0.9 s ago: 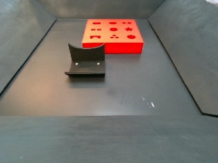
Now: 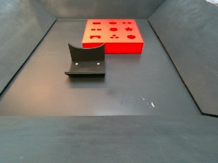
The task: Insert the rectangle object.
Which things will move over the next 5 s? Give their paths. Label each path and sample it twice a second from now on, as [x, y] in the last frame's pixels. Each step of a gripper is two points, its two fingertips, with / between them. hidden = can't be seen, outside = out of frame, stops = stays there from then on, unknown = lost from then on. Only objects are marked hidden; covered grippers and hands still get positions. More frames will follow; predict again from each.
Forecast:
purple rectangular peg: hidden hidden [99, 7] [99, 7] [98, 8] [97, 8] [94, 8] [95, 10] [94, 10] [93, 11] [94, 12]
robot gripper: outside outside [103, 3]/[96, 1] [102, 3]/[96, 1] [100, 3]/[96, 1] [97, 2]/[96, 1] [94, 3]/[93, 2] [93, 5]/[94, 4] [92, 6]/[94, 4] [92, 7]/[94, 5] [93, 9]/[95, 7]

